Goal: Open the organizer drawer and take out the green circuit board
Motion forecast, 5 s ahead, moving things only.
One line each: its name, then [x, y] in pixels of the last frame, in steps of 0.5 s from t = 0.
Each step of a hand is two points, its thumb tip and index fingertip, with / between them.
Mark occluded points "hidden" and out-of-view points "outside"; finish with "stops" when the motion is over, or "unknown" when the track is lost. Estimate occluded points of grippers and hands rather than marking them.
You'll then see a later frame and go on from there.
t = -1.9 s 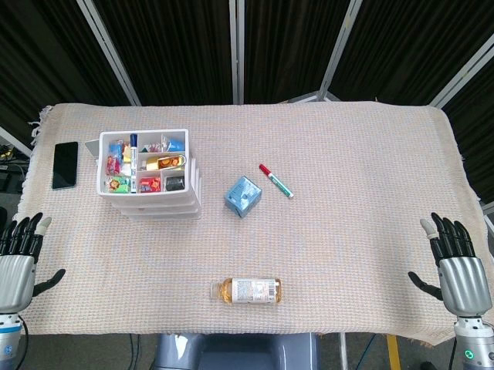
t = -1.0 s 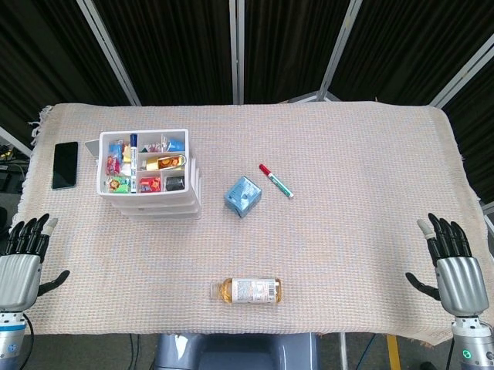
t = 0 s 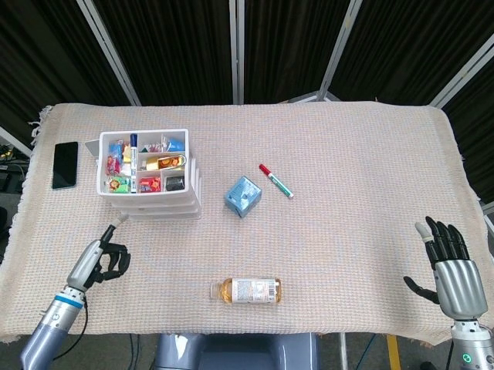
clear plastic organizer drawer: [150, 179] [150, 179] [150, 179] [150, 179] [152, 179] [153, 183] [153, 188] [152, 194] stops
left robot hand: [127, 255]/[126, 216] [151, 246]/[151, 207] [159, 241]/[157, 203] [164, 238]/[162, 203] [168, 238]/[166, 203] [169, 241]/[167, 206] [169, 245]/[168, 210] [167, 252]/[167, 216] [162, 259]/[162, 222] [155, 262]/[159, 229] [138, 265]/[142, 227]

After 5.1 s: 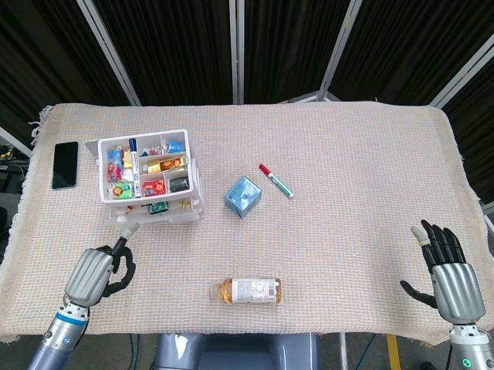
clear plastic organizer drawer: [153, 198] [153, 198] [153, 198] [154, 202] [155, 211] [155, 222] stops
green circuit board: [158, 206] [158, 206] [158, 206] [159, 209] [161, 219] [162, 229] stops
left robot hand: [134, 265]/[137, 225] [116, 246]/[117, 214] [124, 242]/[130, 216] [129, 245]/[135, 222] [132, 255]/[140, 234] [132, 267]/[141, 247] [125, 267]/[134, 241] [119, 262]/[119, 222] [122, 240]/[127, 214] [141, 235]/[155, 210] [153, 233]/[168, 218]

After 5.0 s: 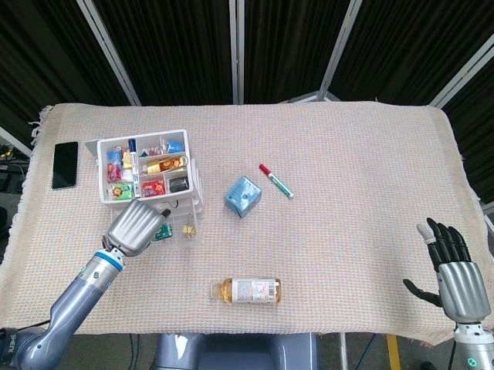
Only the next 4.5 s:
green circuit board: [161, 232] [161, 232] [162, 232] [166, 230] [170, 228] [163, 226] [140, 229] [102, 237] [100, 242] [97, 249]
left robot hand: [153, 233]/[168, 218] [156, 234]/[171, 220] [158, 234]/[171, 223] [160, 234]/[170, 223] [162, 233]/[169, 222] [154, 230]/[160, 219] [128, 234]/[134, 222] [90, 246]/[95, 230] [91, 253]/[93, 236] [92, 258]/[96, 230]

